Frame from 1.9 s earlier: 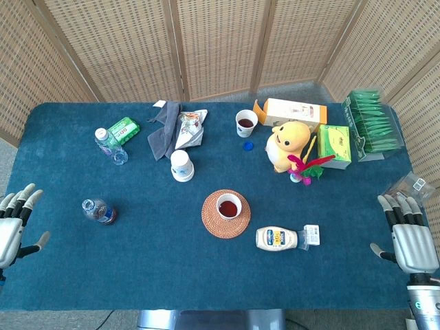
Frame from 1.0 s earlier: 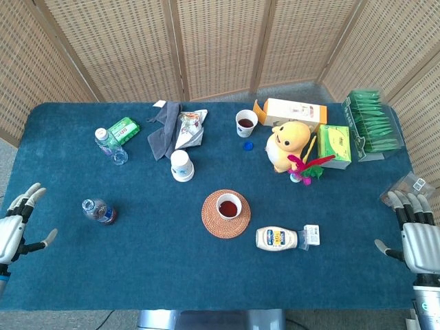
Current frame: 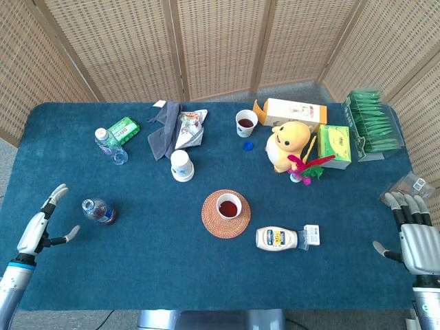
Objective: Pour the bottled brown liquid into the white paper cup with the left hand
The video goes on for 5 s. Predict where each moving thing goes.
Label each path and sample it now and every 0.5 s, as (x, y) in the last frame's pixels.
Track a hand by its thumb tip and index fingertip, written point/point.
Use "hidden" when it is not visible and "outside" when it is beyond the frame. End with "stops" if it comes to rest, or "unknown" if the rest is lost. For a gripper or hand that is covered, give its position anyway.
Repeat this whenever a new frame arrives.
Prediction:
open plastic bottle of brown liquid: (100, 211) (100, 211) (100, 211) (101, 210) (103, 209) (103, 207) (101, 201) (109, 193) (124, 188) (144, 185) (159, 186)
left robot hand: (78, 227)/(67, 189) (89, 224)/(78, 186) (103, 222)/(92, 184) (110, 219)/(99, 182) (111, 214)/(107, 189) (112, 212)/(113, 196) (111, 206)/(113, 190) (119, 200)/(121, 184) (133, 196)/(137, 177) (153, 192)/(158, 173) (168, 193)/(175, 174)

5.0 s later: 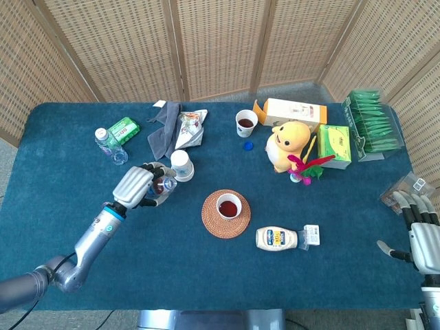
open plastic bottle of brown liquid: (159, 186) (175, 186) (187, 187) (196, 189) (196, 188) (199, 187) (203, 185) (205, 184) stops
left robot hand: (168, 193)/(175, 174) (184, 192)/(183, 171) (194, 193)/(199, 175) (200, 195)/(209, 178) (202, 195)/(211, 178) (205, 195)/(215, 178) (210, 193)/(220, 179) (212, 192)/(223, 179) (213, 192)/(226, 180) (213, 191)/(227, 180) (214, 192)/(232, 183)
right robot hand: (379, 242)/(395, 192) (382, 241)/(400, 192) (384, 241)/(403, 192) (386, 241)/(405, 191) (386, 241)/(405, 191) (387, 241)/(408, 191) (389, 240)/(412, 191) stops

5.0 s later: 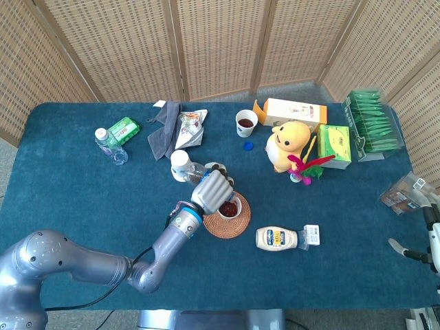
open plastic bottle of brown liquid: (207, 181) (208, 184) (206, 189) (198, 193) (180, 199) (152, 206) (120, 207) (95, 207) (82, 208) (80, 211) (82, 213)
left robot hand: (214, 192)/(232, 183) (215, 195)/(232, 185) (213, 198)/(226, 185) (204, 202)/(215, 183) (185, 208)/(195, 186) (161, 214)/(168, 194) (129, 214)/(134, 195) (105, 212)/(107, 194) (92, 211)/(93, 195) (90, 213)/(88, 196) (92, 215)/(81, 188)
right robot hand: (390, 240)/(414, 190) (389, 240)/(413, 190) (388, 241)/(410, 191) (385, 242)/(405, 192) (380, 244)/(397, 194) (375, 245)/(390, 196) (369, 247)/(382, 197) (365, 248)/(376, 198) stops

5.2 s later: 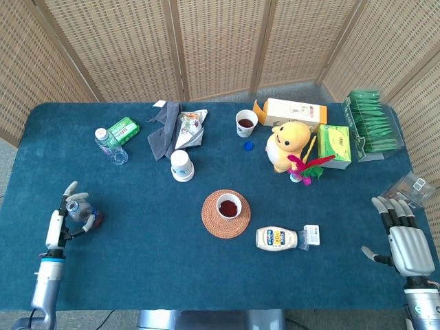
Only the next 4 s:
left robot hand: (93, 217)/(76, 183) (93, 218)/(76, 183) (91, 219)/(73, 183) (87, 222)/(66, 185) (80, 225)/(59, 187) (74, 223)/(52, 181) (66, 211)/(46, 165) (44, 210)/(37, 171) (26, 217)/(20, 178)

